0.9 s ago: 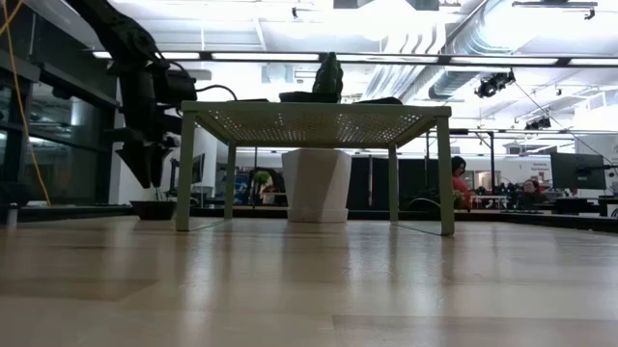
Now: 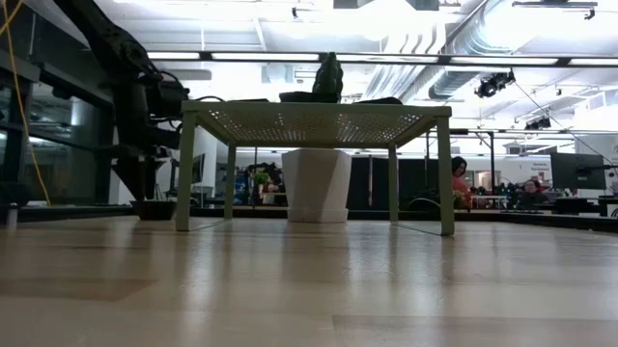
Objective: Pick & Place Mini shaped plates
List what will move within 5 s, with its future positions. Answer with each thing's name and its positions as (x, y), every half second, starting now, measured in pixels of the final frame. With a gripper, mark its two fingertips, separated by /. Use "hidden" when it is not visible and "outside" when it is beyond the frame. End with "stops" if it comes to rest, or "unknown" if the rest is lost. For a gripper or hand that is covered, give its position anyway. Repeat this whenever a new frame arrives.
small black bowl: (154, 210) (154, 210) (154, 210) (154, 210) (155, 182) (157, 137) (192, 87) (250, 34) (287, 33) (297, 51) (300, 69)
robot's left gripper: (150, 197)/(142, 200) (151, 202)/(143, 204) (150, 203)/(143, 205) (144, 207)/(142, 208) (136, 201)/(136, 201) (135, 147)/(135, 147) (167, 72)/(167, 72) (225, 37)/(225, 37) (260, 42)/(260, 42) (270, 51)/(270, 51) (276, 82)/(276, 82)

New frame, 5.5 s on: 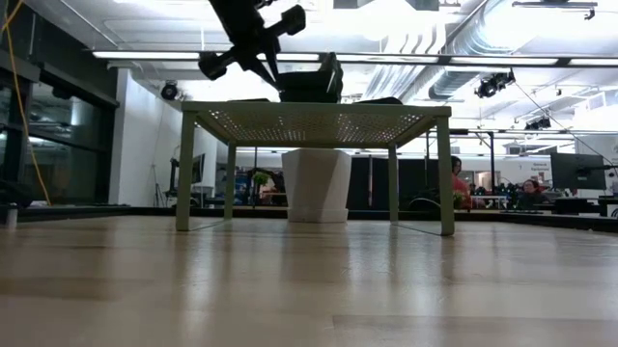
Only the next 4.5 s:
small black bowl: (303, 85) (313, 81) (311, 90) (310, 99) stops
robot's left gripper: (278, 89)/(278, 89) (285, 85)/(285, 85) (288, 83)/(282, 87) (286, 84)/(281, 88) (261, 37)/(260, 38) (192, 15)/(192, 15) (193, 42)/(193, 42) (192, 55)/(192, 55) (192, 54)/(192, 54) (181, 34)/(181, 34)
robot's right gripper: outside outside outside outside outside (502, 31)/(503, 33) (495, 62)/(495, 62) (473, 75)/(473, 75) (471, 105)/(471, 105) (468, 109)/(468, 110)

